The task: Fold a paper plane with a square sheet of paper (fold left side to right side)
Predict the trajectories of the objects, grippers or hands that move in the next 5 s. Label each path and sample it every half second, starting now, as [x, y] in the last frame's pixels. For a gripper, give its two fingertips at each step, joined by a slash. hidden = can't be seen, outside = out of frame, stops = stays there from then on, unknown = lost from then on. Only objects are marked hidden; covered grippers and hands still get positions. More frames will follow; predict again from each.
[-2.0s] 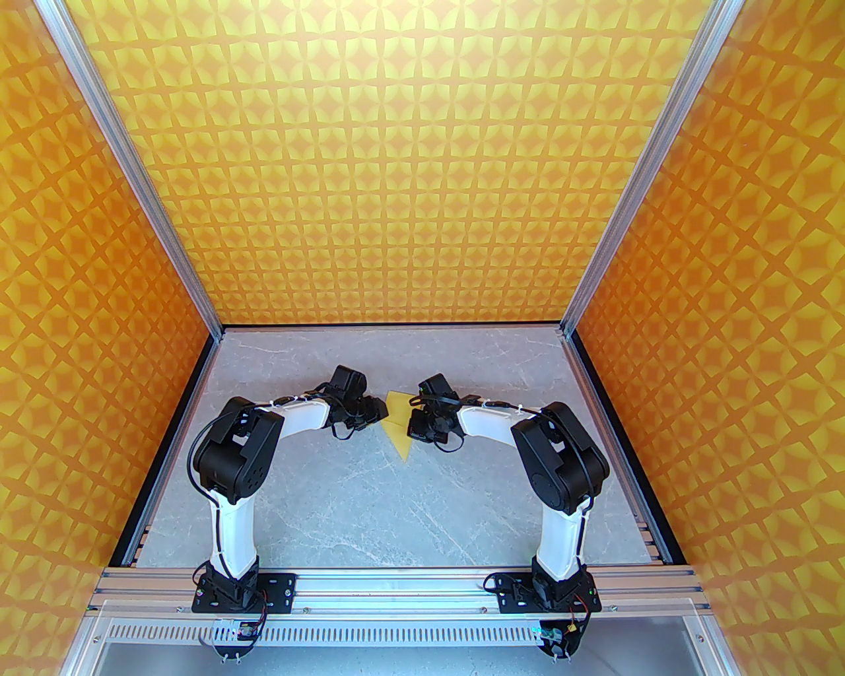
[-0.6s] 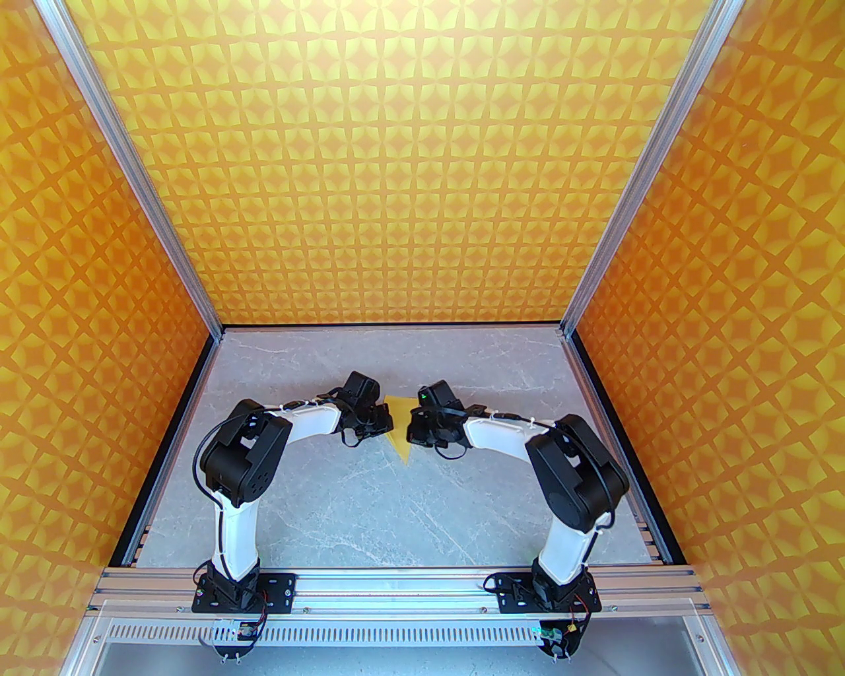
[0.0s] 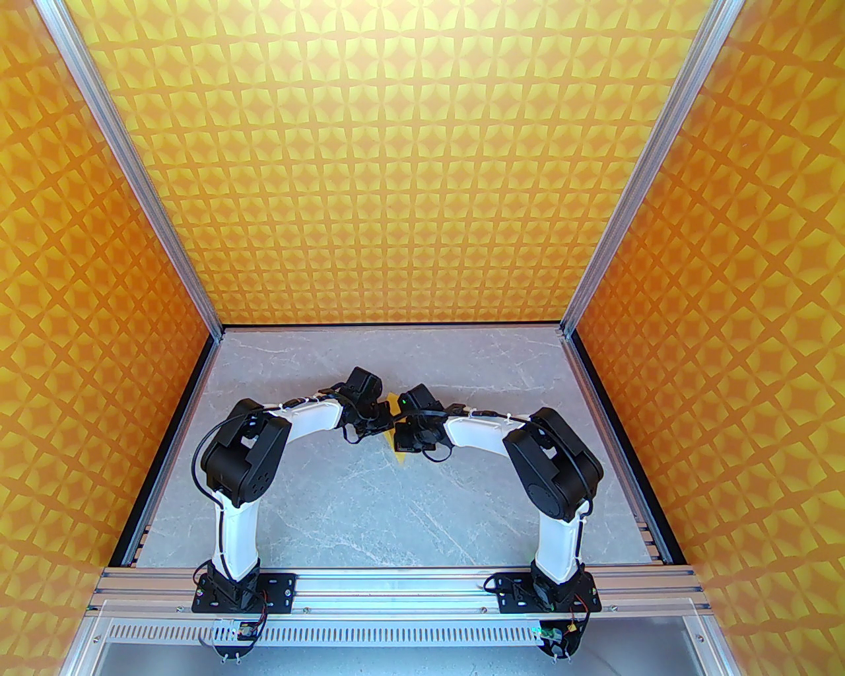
left gripper: [392, 425]/[391, 421] [391, 426]/[389, 422] [391, 426]/[389, 422] [391, 427]/[389, 423] [389, 429]/[388, 425] [389, 429]/[388, 425] [391, 434]/[389, 428] [397, 450]/[396, 443] [401, 459]/[399, 452] [401, 461]/[400, 453] [401, 448]/[399, 440]
right gripper: [396, 448]/[396, 440] [397, 457]/[397, 449] [400, 457]/[400, 449] [404, 453]/[404, 445] [408, 435]/[409, 428] stops

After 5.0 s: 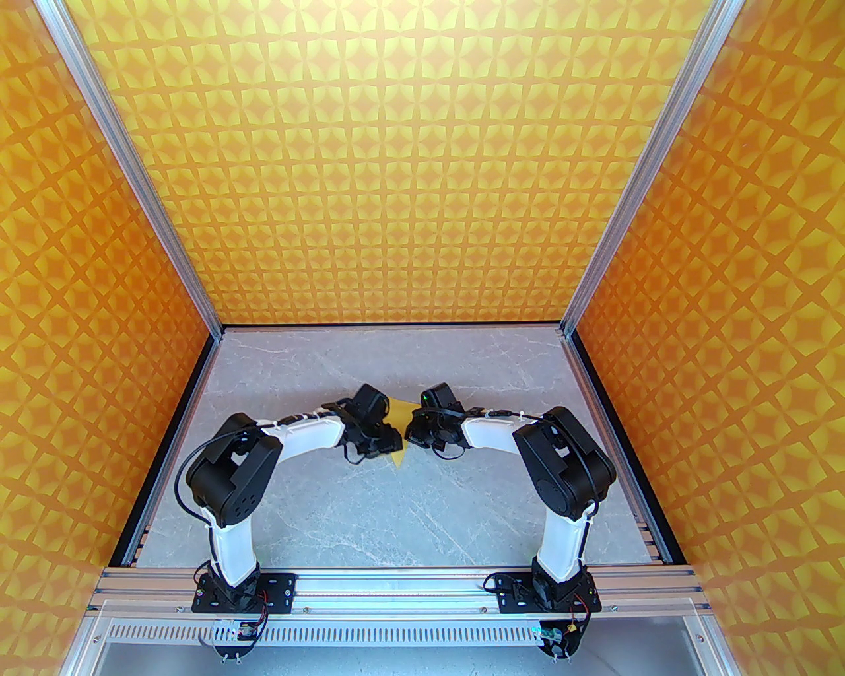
left gripper: [401, 448]/[399, 440] [392, 428]/[391, 421] [391, 425]/[389, 419] [391, 421]/[389, 414] [394, 420]/[392, 414] [394, 424]/[393, 419] [391, 430]/[389, 426] [390, 434]/[389, 430] [390, 434]/[389, 430] [393, 430]/[392, 426] [401, 422]/[399, 416]

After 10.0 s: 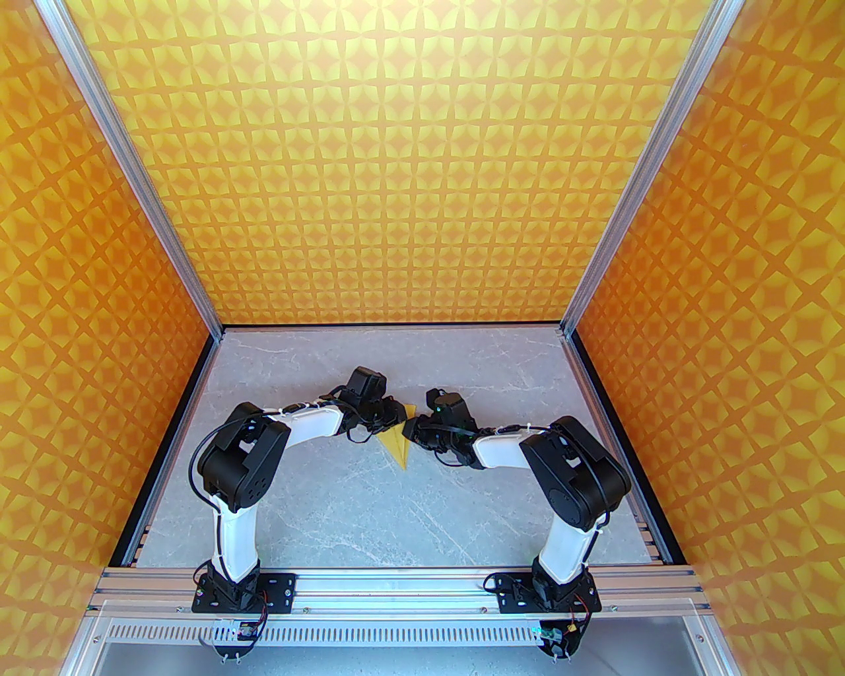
left gripper: [405, 419]/[404, 413] [407, 419]/[404, 412] [401, 411]/[397, 401] [392, 423]/[390, 416] [387, 433]/[385, 428] [387, 433]/[386, 428] [388, 433]/[387, 428] [388, 433]/[387, 428] [389, 432]/[387, 427] [393, 437]/[392, 431] [403, 451]/[402, 445]

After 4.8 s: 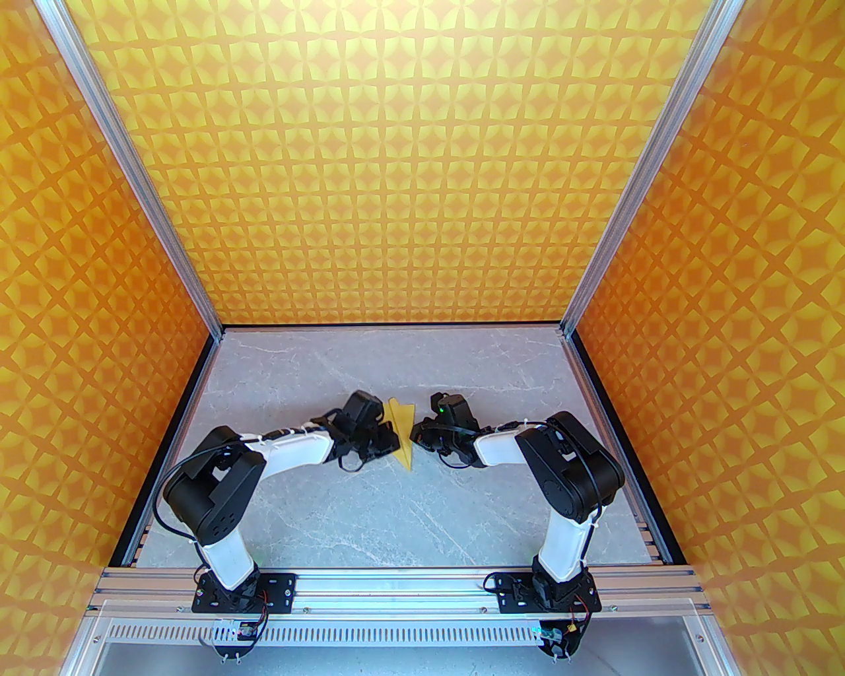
left gripper: [399, 448]/[397, 441] [411, 455]/[408, 450] [411, 457]/[409, 452] [411, 458]/[409, 453] [411, 458]/[409, 453] [413, 459]/[411, 454] [413, 463]/[411, 456] [412, 459]/[410, 453] [411, 453]/[409, 447] [409, 448]/[408, 442] [407, 441]/[406, 436]

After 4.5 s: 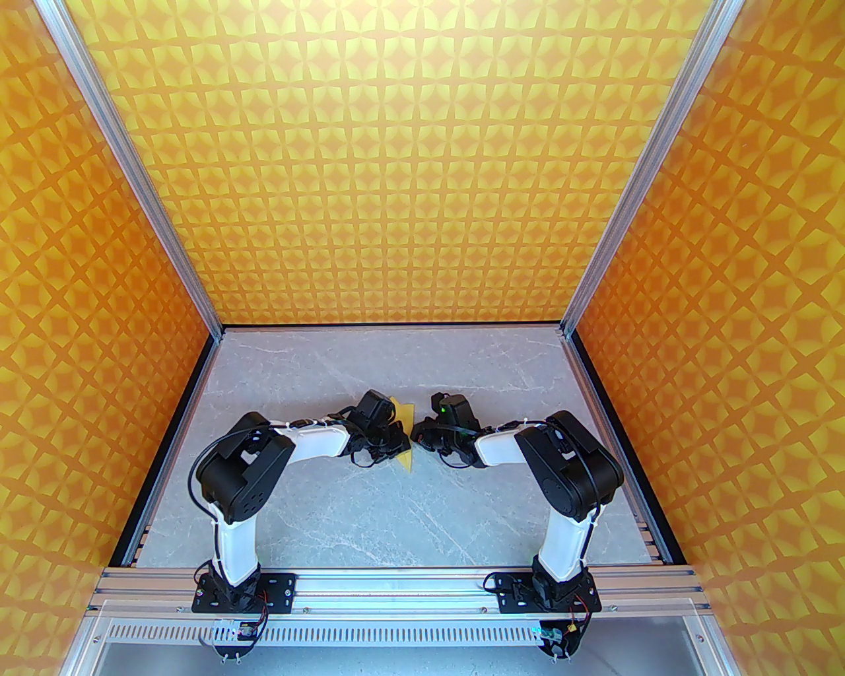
left gripper: [409, 448]/[408, 442] [407, 441]/[406, 436] [405, 434]/[404, 430] stops
right gripper: [411, 437]/[412, 432] [411, 437]/[412, 432] [411, 437]/[412, 432] [411, 437]/[412, 432] [408, 436]/[409, 430] [409, 440]/[411, 434] [400, 453]/[401, 448] [401, 454]/[403, 449] [410, 468]/[411, 463] [413, 475]/[414, 470] [402, 454]/[403, 448]

